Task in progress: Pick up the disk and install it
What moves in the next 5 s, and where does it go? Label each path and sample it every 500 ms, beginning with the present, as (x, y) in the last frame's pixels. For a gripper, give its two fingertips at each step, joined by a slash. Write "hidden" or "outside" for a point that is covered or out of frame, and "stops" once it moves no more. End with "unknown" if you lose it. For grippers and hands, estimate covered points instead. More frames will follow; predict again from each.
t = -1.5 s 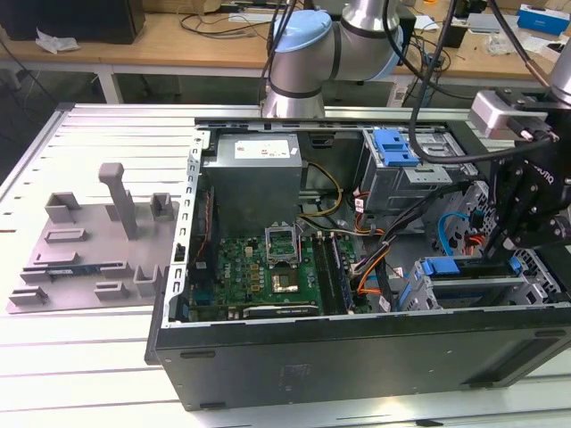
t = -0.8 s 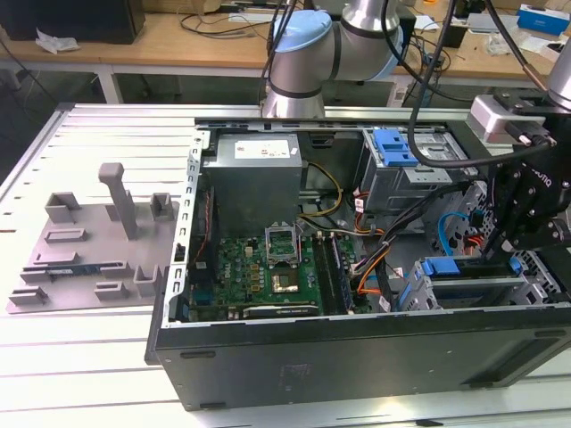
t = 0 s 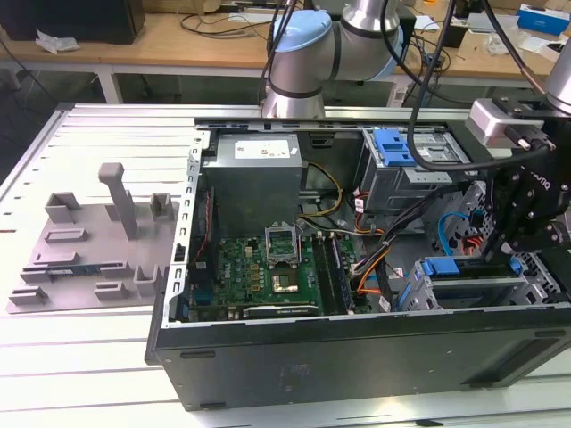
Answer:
gripper: (493, 253)/(496, 258) (493, 254)/(496, 259) (496, 233)/(512, 257) (497, 230)/(515, 255) (497, 230)/(515, 256) (497, 230)/(515, 255) (496, 229)/(514, 255) (495, 222)/(514, 245) (511, 194)/(534, 214) (515, 191)/(541, 208) (510, 186)/(537, 200)

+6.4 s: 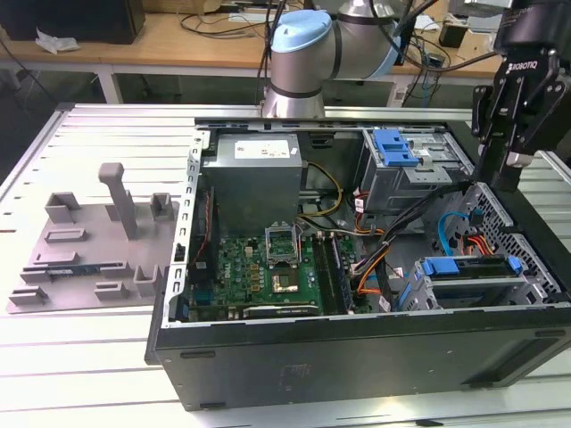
gripper: (488, 179)/(505, 186) (481, 187)/(498, 194) (477, 197)/(493, 204) (475, 200)/(491, 208) (475, 204)/(490, 212) (475, 205)/(490, 213) (474, 206)/(489, 214) (474, 207)/(489, 215) (476, 210)/(491, 219) stops

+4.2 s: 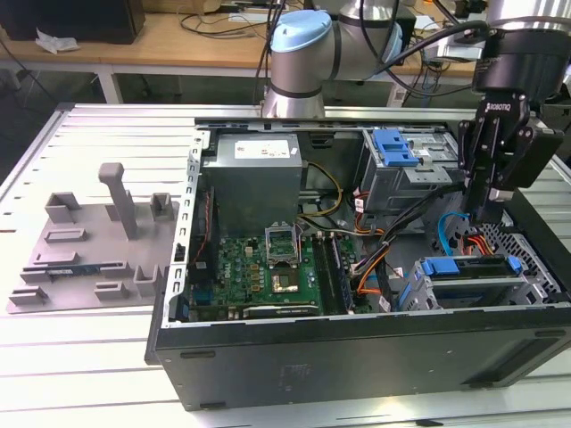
gripper: (475, 211)/(489, 219) (474, 211)/(488, 219) (475, 213)/(485, 218) (475, 213)/(485, 219) (475, 214)/(485, 220) (474, 216)/(484, 222) (475, 218)/(483, 222) (477, 219)/(480, 221) (479, 222)/(482, 224) (485, 224)/(487, 227) (487, 229)/(489, 232)

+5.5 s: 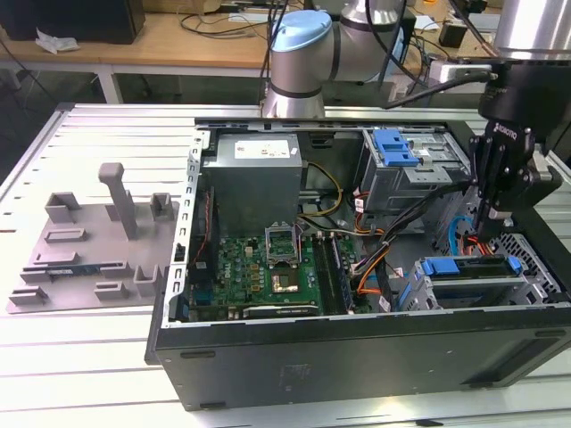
gripper: (486, 229)/(488, 232) (477, 228)/(479, 231) (475, 231)/(477, 235) (473, 229)/(475, 232) (472, 226)/(474, 230) (473, 223)/(475, 226) (473, 223)/(476, 227) (475, 227)/(477, 231) (478, 232)/(480, 236) (479, 235)/(481, 239) (481, 238)/(483, 242)

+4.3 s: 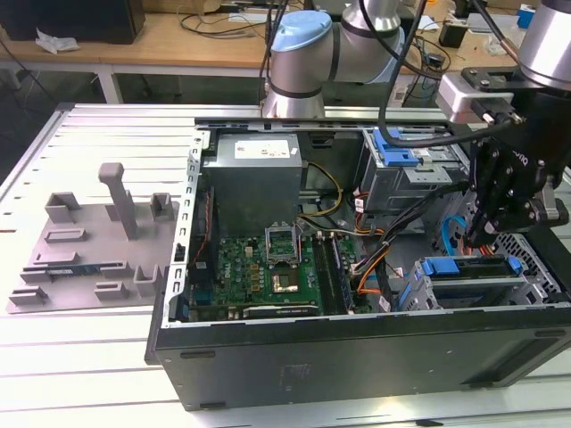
gripper: (479, 233)/(481, 238) (480, 236)/(482, 241) (482, 240)/(484, 244) (483, 242)/(486, 247) (483, 244)/(486, 248) (482, 242)/(484, 247) (481, 244)/(484, 248) stops

